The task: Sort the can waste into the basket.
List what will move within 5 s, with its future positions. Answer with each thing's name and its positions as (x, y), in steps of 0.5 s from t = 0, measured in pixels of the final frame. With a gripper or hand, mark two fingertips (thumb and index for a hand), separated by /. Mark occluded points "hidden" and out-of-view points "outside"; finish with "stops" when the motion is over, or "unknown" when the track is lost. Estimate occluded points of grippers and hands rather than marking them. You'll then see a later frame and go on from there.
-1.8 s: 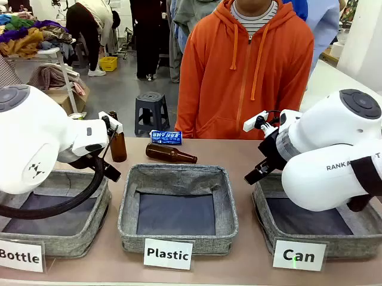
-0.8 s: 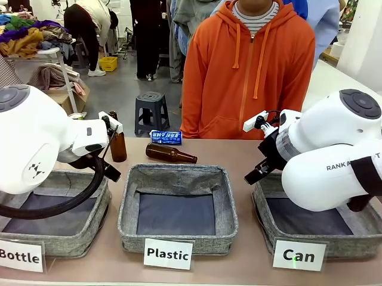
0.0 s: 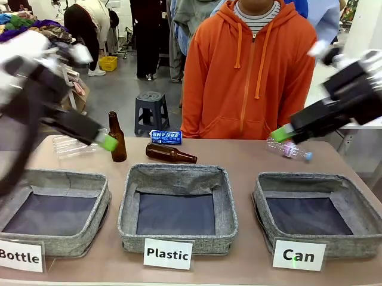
small clear plastic bottle with pink label: (289, 150) (289, 150) (289, 150) (289, 150) (288, 149) (284, 141) (266, 146) (234, 165) (205, 184) (185, 207) (170, 226)
hand on the right: outside outside (265, 117)/(263, 125) (275, 125)/(277, 138) (280, 141)/(284, 152) (277, 142)/(283, 149) (258, 147)/(264, 154) (225, 167)/(233, 175) (195, 182)/(205, 191) (191, 180)/(200, 191) (218, 158)/(226, 167)
robot's left gripper: (117, 145)/(96, 139) outside outside outside outside (36, 104)/(33, 101) (39, 112)/(32, 104) (41, 114)/(35, 105) (48, 119)/(49, 105) (60, 120)/(60, 109) (68, 125)/(68, 116)
robot's right gripper: (291, 141)/(272, 138) outside outside outside stops

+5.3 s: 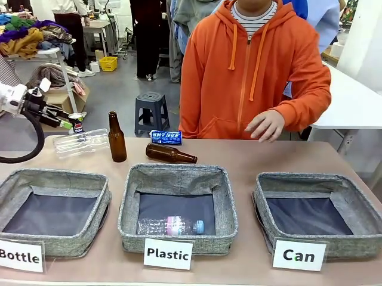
black Pepsi can: (77, 125) (77, 125) (77, 125) (66, 119) (36, 103) (3, 120) (4, 141) (26, 140) (133, 156) (309, 176) (313, 178)
brown glass bottle: (170, 154) (170, 154) (170, 154) (170, 154) (170, 154) (170, 154) (170, 154) (170, 154) (170, 154) (170, 155) (156, 142)
hand on the left: outside outside outside outside outside outside (208, 114)/(205, 120) (194, 120)/(187, 128) (181, 143)/(170, 157) (178, 144)/(167, 161) (165, 136)/(151, 148)
hand on the right: (245, 130)/(252, 137) (256, 128)/(255, 135) (259, 127)/(252, 137) outside outside outside outside outside outside outside outside
robot's left gripper: (70, 127)/(72, 117) (78, 131)/(80, 122) (84, 129)/(85, 127) (83, 128)/(83, 128) (56, 100)/(57, 96) (2, 131)/(13, 126) (2, 145)/(14, 139) (19, 148)/(31, 141) (120, 163)/(132, 152) (309, 188)/(313, 174) (324, 183)/(325, 173)

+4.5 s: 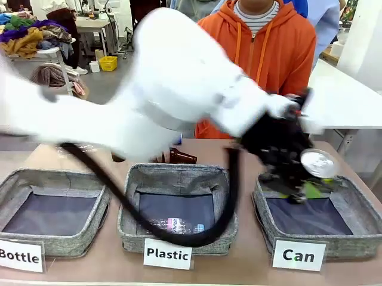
black Pepsi can: (309, 176) (313, 178) (318, 179) (307, 214) (313, 226) (311, 226) (307, 226) stops
brown glass bottle: (170, 155) (156, 142) (142, 128) (117, 134) (78, 177) (67, 202) (72, 212) stops
hand on the left: (178, 144)/(167, 161) (165, 136)/(151, 148) (153, 127)/(135, 136) (132, 139)/(109, 145) (96, 182)/(67, 178) (84, 203)/(54, 196) (88, 190)/(61, 185) outside (211, 116)/(209, 123) outside outside
robot's left gripper: (309, 188)/(313, 174) (324, 183)/(325, 173) (325, 185)/(326, 169) (321, 193)/(325, 169) (319, 194)/(324, 167) (293, 185)/(297, 159) (243, 185)/(249, 156) (245, 170)/(245, 145) (160, 102)/(166, 108) (15, 105)/(40, 118) outside/(20, 130)
robot's right gripper: outside outside outside outside outside outside outside outside (368, 135)/outside (309, 139)/(319, 107) (308, 156)/(315, 127)

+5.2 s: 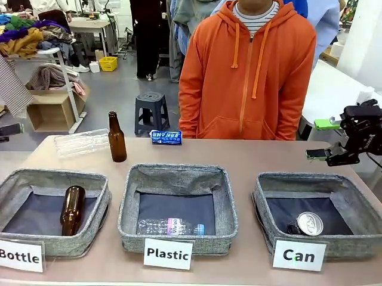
large clear plastic bottle: (83, 143) (83, 143) (83, 143) (83, 142) (84, 141) (93, 138) (132, 130) (171, 122) (177, 151) (175, 190) (174, 206)
hand on the left: outside outside outside (100, 122)/(88, 119) (96, 132)/(79, 125) (100, 138)/(79, 130) (137, 124)/(115, 130) (173, 110)/(152, 129) (183, 113)/(166, 130) (186, 121)/(174, 132) (202, 104)/(198, 113)
robot's left gripper: outside/(21, 127) outside/(20, 126) (36, 94)/(52, 106) (81, 53)/(83, 73) outside outside (16, 65)/(17, 84) (38, 63)/(36, 81) outside outside (20, 60)/(23, 76)

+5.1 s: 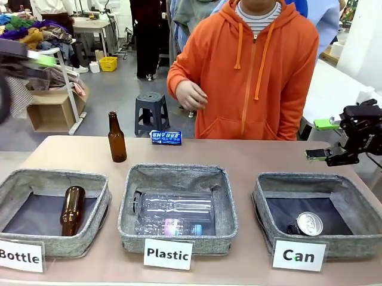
brown glass bottle: (117, 138) (117, 138) (117, 138) (117, 138) (117, 138) (117, 138) (117, 138) (117, 138) (117, 135) (101, 136) (87, 162)
hand on the left: (207, 97)/(205, 106) outside outside outside (208, 127)/(207, 133) (198, 107)/(196, 112) (154, 116)/(138, 121) (131, 145)/(110, 150) (127, 150)/(111, 156) (115, 148)/(95, 145) (104, 162)/(79, 156)
robot's left gripper: (49, 62)/(47, 74) (145, 102)/(136, 91) (154, 121)/(149, 101) (155, 120)/(150, 101) (160, 95)/(157, 76) (92, 24)/(85, 8) outside outside (33, 67)/(28, 60) (23, 57)/(16, 52) outside

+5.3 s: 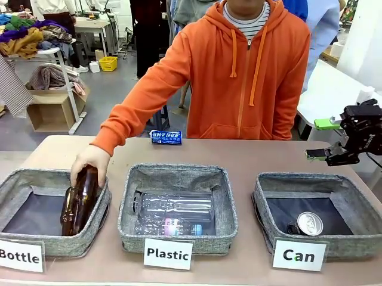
brown glass bottle: (72, 212) (51, 213) (38, 214) stops
brown glass bottle: (85, 198) (71, 207) (63, 213) stops
hand on the left: (101, 187)/(73, 185) (113, 161)/(95, 164) (121, 146)/(107, 151) outside outside outside outside outside outside outside outside
robot's left gripper: outside outside (5, 66)/outside (15, 71)/(2, 62) (106, 80)/(97, 62) (152, 100)/(150, 84) (164, 122)/(165, 108) (165, 134)/(168, 121) (164, 141)/(167, 129) (167, 144)/(169, 135) (165, 143)/(167, 139)

